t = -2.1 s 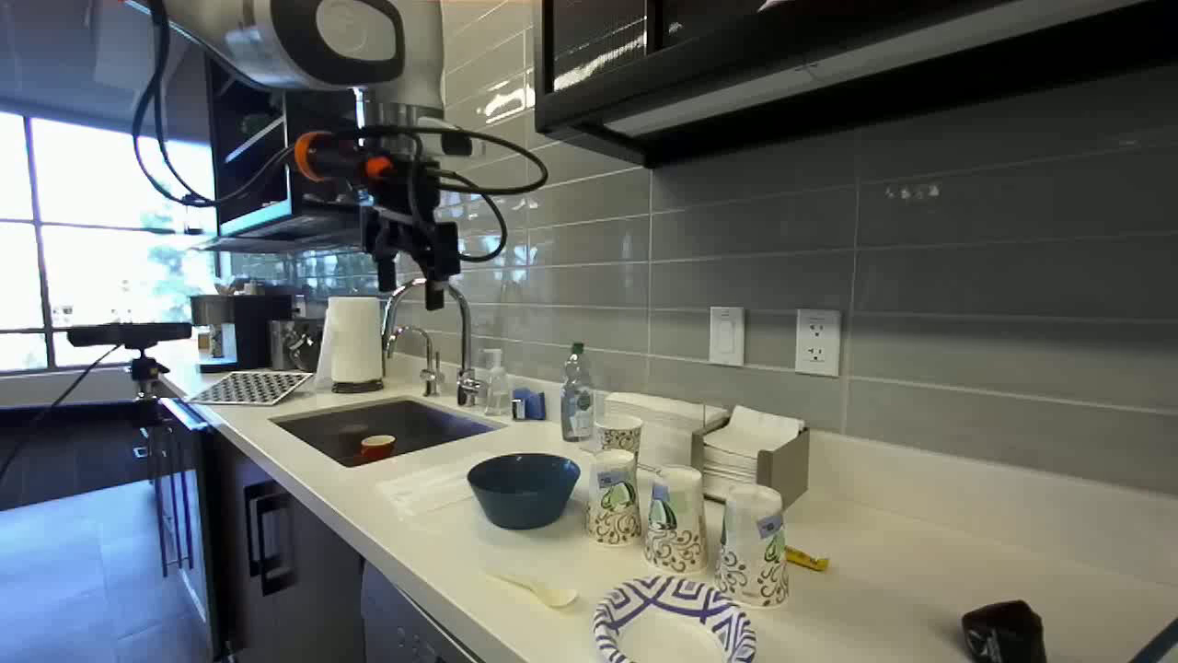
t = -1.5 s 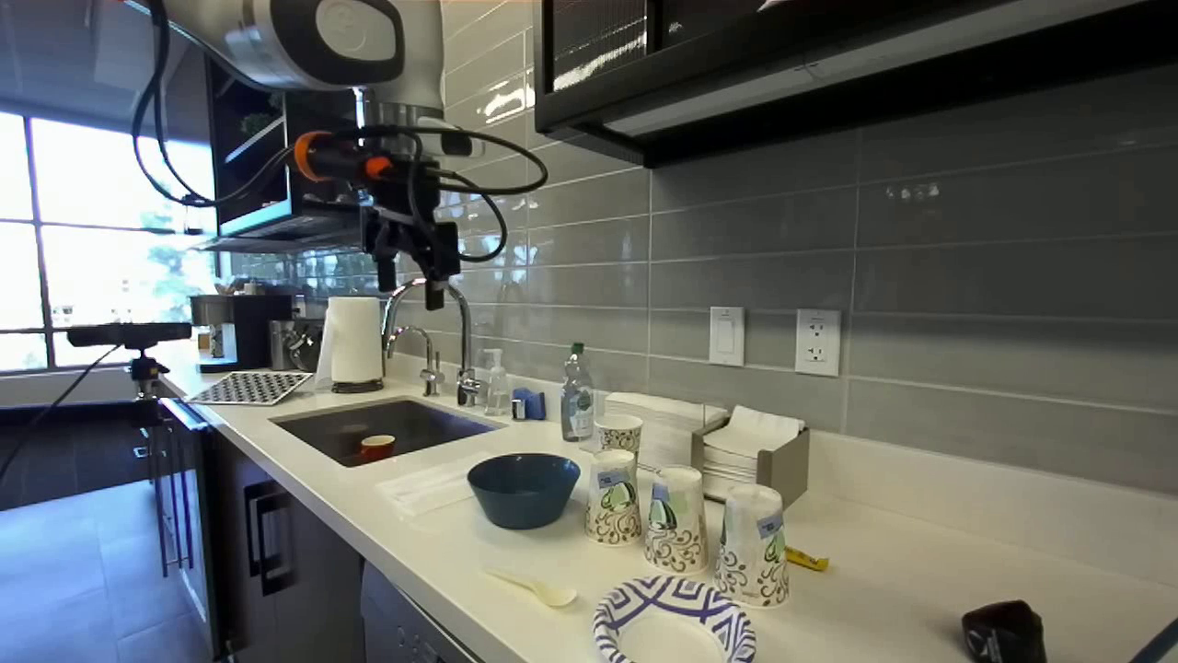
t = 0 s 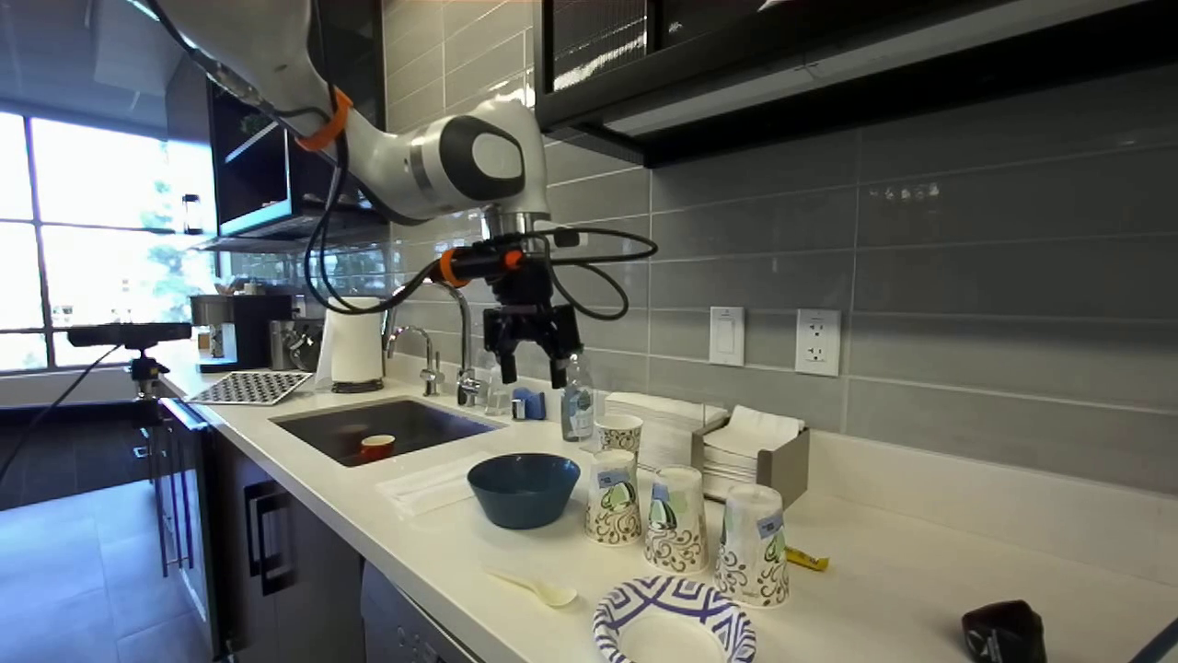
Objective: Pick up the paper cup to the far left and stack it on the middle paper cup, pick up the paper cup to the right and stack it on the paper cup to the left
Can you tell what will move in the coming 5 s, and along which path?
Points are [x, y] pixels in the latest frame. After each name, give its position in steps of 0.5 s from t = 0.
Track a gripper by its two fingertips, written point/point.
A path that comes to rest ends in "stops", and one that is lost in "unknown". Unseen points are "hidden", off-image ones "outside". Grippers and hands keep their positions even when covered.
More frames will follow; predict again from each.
patterned paper cup: [613, 497] [613, 497] [613, 497] [613, 497] [613, 497] [613, 497] [613, 497] [614, 494] [620, 477] [626, 456] [636, 435]
gripper: [559, 386]/[513, 383] [561, 385]/[515, 382] [581, 403]/[536, 397] [603, 430]/[558, 420] [608, 447]/[564, 435] [615, 455]/[571, 442] [622, 457]/[579, 444] [620, 458]/[593, 450] [610, 459]/[605, 458] [609, 449]/[608, 449] [616, 390]/[615, 390]

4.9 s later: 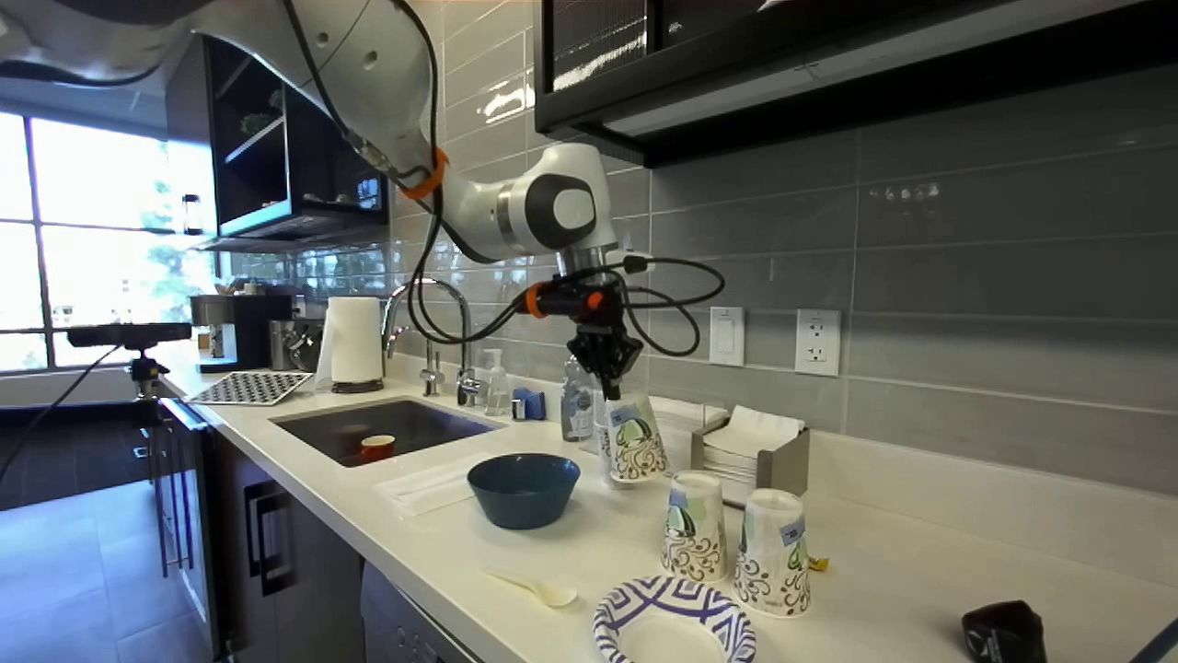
patterned paper cup: [631, 438] [670, 413] [709, 387] [693, 411] [694, 429] [693, 442] [692, 455] [686, 473] [670, 491] [663, 512] [663, 512]
patterned paper cup: [694, 525] [694, 525] [694, 525] [694, 525] [694, 525] [694, 525] [694, 525] [688, 526] [669, 520] stops
gripper: [613, 400]/[612, 400] [651, 338]/[650, 338] [683, 346]/[682, 346] [672, 366]/[671, 365] [677, 382]/[676, 382] [679, 395]/[678, 394] [678, 405]/[677, 405] [676, 422]/[675, 422] [662, 444]/[661, 444] [661, 448]/[645, 437] [701, 403]/[661, 385]

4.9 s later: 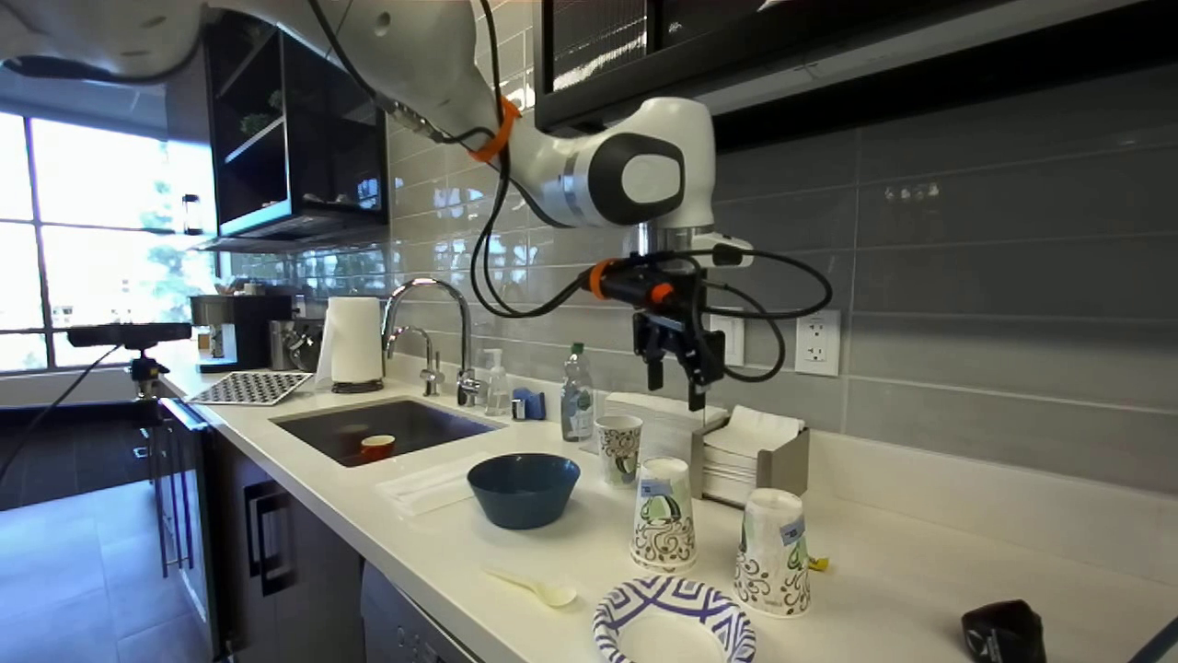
patterned paper cup: [773, 552] [773, 552] [773, 552] [773, 552] [773, 552] [773, 552] [764, 547] [775, 496] [758, 448] [724, 418] [681, 425]
gripper: [695, 410]/[658, 392] [715, 397]/[671, 377] [800, 440]/[750, 412] [820, 491]/[768, 455] [815, 522]/[766, 484] [800, 532]/[774, 510] [788, 520]/[787, 519] [797, 482]/[796, 481] [791, 400]/[790, 399] [740, 381]/[739, 380] [701, 390]/[700, 389]

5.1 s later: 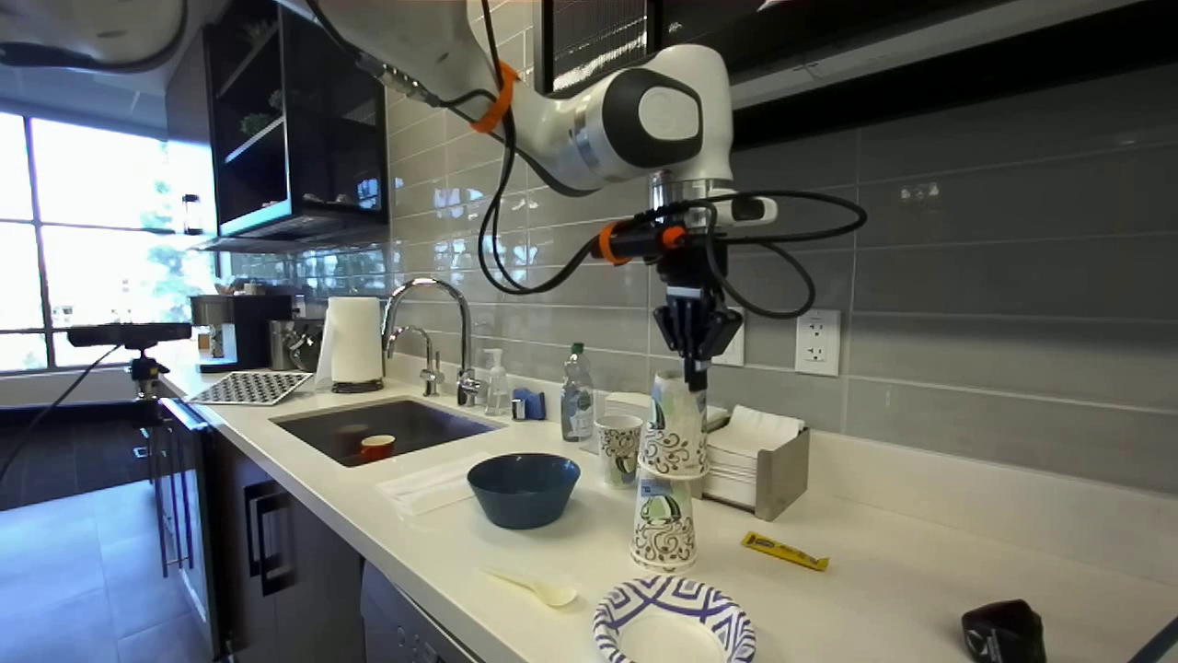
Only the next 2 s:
patterned paper cup: [675, 425] [672, 428] [668, 440] [665, 466] [665, 497]
gripper: [699, 390]/[698, 390] [694, 393]/[693, 393] [691, 403]/[690, 402] [693, 410]/[684, 407] [709, 408]/[674, 397]

